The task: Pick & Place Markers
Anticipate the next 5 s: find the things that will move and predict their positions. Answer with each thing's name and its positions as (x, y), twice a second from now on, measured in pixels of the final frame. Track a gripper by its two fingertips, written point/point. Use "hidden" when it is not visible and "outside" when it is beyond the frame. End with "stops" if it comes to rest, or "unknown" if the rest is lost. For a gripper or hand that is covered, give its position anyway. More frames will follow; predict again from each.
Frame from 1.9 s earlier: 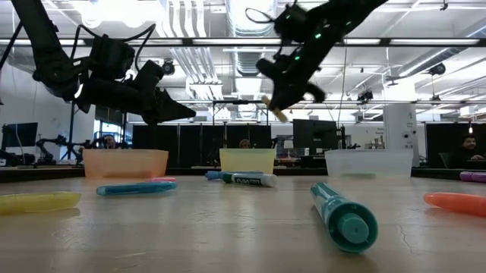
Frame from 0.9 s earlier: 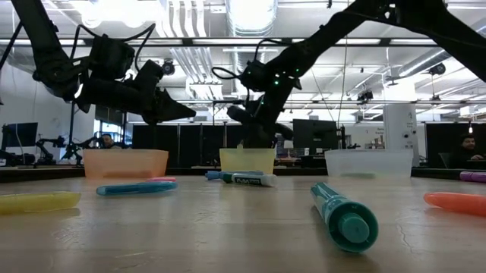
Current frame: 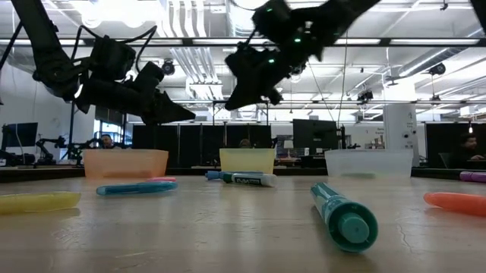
yellow highlighter: (35, 202) (35, 202) (35, 202) (35, 202) (35, 202) (35, 202) (35, 202) (35, 202) (36, 202) (21, 210) (6, 218)
robot's left gripper: (192, 116)/(192, 116) (192, 120)/(192, 120) (179, 154)/(177, 154) (143, 145)/(138, 146) (92, 144)/(83, 141) (64, 125)/(52, 117) (43, 143)/(23, 139) (2, 182)/outside (1, 193)/outside (5, 199)/outside (21, 164)/(9, 166)
robot's right gripper: (227, 108)/(227, 108) (263, 108)/(263, 108) (263, 103)/(263, 103) (258, 90)/(258, 90) stops

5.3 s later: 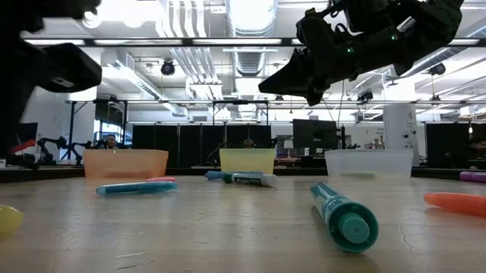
yellow highlighter: (6, 218) (6, 218) (22, 212) (38, 206) (105, 119) (152, 26) (190, 5) (194, 5) (215, 11) (275, 71) (335, 131)
robot's left gripper: (11, 142)/outside (10, 167)/outside (4, 189)/outside (4, 202)/outside (51, 166)/(45, 166) (143, 26)/(140, 24) (188, 25)/(187, 23) (192, 27)/(191, 25) (193, 38)/(192, 33) (177, 42)/(176, 40) (174, 44)/(174, 44)
robot's right gripper: (258, 89)/(258, 89) (258, 89)/(258, 89) (258, 89)/(258, 89) (258, 89)/(258, 89) (260, 92)/(260, 92) (251, 76)/(251, 76) (218, 16)/(218, 25) outside (203, 10)/(204, 11) (309, 111)/(310, 111) (351, 151)/(352, 150)

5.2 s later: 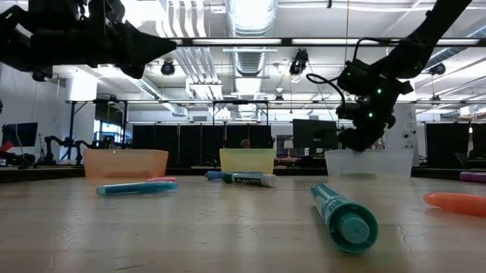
white Expo marker with green cap: (250, 180) (250, 180) (250, 180) (250, 180) (250, 180) (246, 180) (236, 180) (225, 180) (231, 180) (235, 180) (228, 180)
robot's left gripper: (174, 46)/(174, 46) (175, 48)/(175, 48) (174, 51)/(174, 51) (174, 64)/(174, 64) stops
robot's right gripper: (355, 157)/(357, 155) (358, 148)/(360, 146) (312, 125)/(312, 125) (256, 140)/(263, 141) (254, 154)/(261, 153) (256, 164)/(257, 162) (248, 169)/(248, 169) (253, 170)/(253, 170) (253, 170)/(254, 169) (243, 171)/(250, 169) (241, 182)/(246, 180)

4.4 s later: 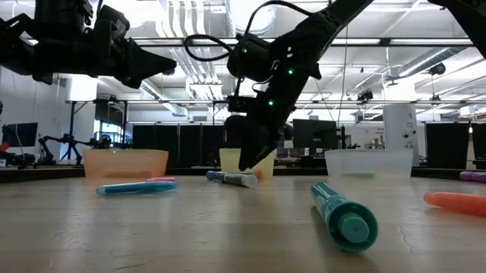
blue marker: (231, 177) (229, 177) (230, 139) (241, 141) (245, 150) (238, 169) hidden hidden hidden hidden hidden
white Expo marker with green cap: (237, 180) (227, 180) (232, 180) stops
pink highlighter: (160, 181) (160, 181) (160, 181) (160, 181) (160, 181) (160, 181) (158, 181) (160, 181) (166, 180) (166, 180) (173, 164)
robot's left gripper: (174, 65)/(174, 65) (174, 65)/(174, 65) (174, 68)/(174, 68) (174, 68)/(174, 68) (174, 71)/(174, 71) (163, 108)/(162, 107) (143, 164)/(143, 163) (155, 179)/(157, 179) (160, 161)/(158, 164) (143, 181)/(140, 183) (139, 181)/(139, 181)
robot's right gripper: (242, 169)/(248, 167) (241, 182)/(247, 180) (246, 142)/(249, 142) (265, 142)/(268, 142) (252, 147)/(258, 147) (260, 133)/(261, 133) (254, 120)/(254, 120) (255, 121)/(255, 121) (255, 122)/(255, 122) (256, 123)/(256, 123) (266, 141)/(266, 141)

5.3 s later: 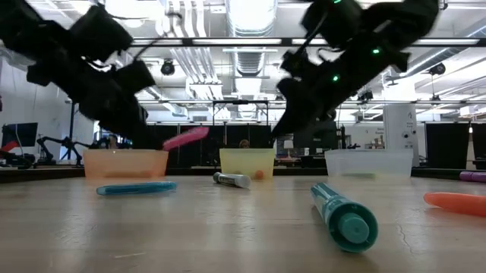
pink highlighter: (183, 139) (196, 55) (198, 56) (201, 57) (204, 58) (234, 54) (270, 63) (308, 104) (346, 145) hidden hidden
robot's left gripper: (160, 146)/(160, 146) (182, 78)/(181, 77) (191, 78)/(190, 78) (193, 78)/(192, 77) (193, 76)/(192, 75) (193, 82)/(192, 79) (185, 91)/(184, 90) (183, 82)/(182, 79) (182, 84)/(181, 82) (182, 86)/(182, 85) (182, 87)/(182, 87)
robot's right gripper: (271, 137)/(271, 137) (253, 102)/(253, 103) (239, 71)/(244, 78) (213, 35)/(217, 46) (200, 41)/(201, 44) (214, 37)/(215, 39) (276, 59)/(277, 59) (341, 127)/(343, 126) (353, 154)/(355, 152) (356, 147)/(358, 145) (408, 129)/(408, 129)

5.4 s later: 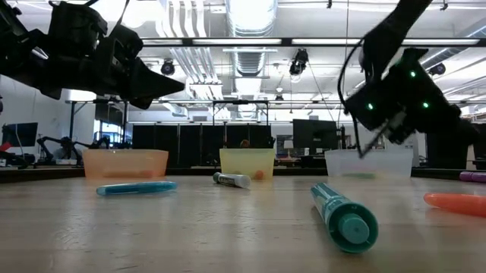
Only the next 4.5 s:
purple marker: (477, 177) (477, 177) (477, 177) (477, 177) (476, 178) (465, 178) (440, 179) (373, 150) (284, 129) (248, 150)
robot's left gripper: (182, 87)/(182, 87) (181, 88)/(181, 88) (181, 88)/(181, 88) (181, 88)/(181, 88) (181, 88)/(181, 88) (181, 90)/(181, 90) (181, 91)/(181, 91) (180, 92)/(180, 92) (177, 101)/(177, 101) (177, 101)/(177, 101)
robot's right gripper: (466, 153)/(466, 153) (481, 167)/(481, 167) (482, 168)/(482, 168) (484, 170)/(484, 170) (483, 174)/(483, 174) (453, 162)/(455, 160) (414, 184)/(426, 182) (384, 164)/(386, 164) (262, 114)/(265, 116) (243, 147)/(247, 149)

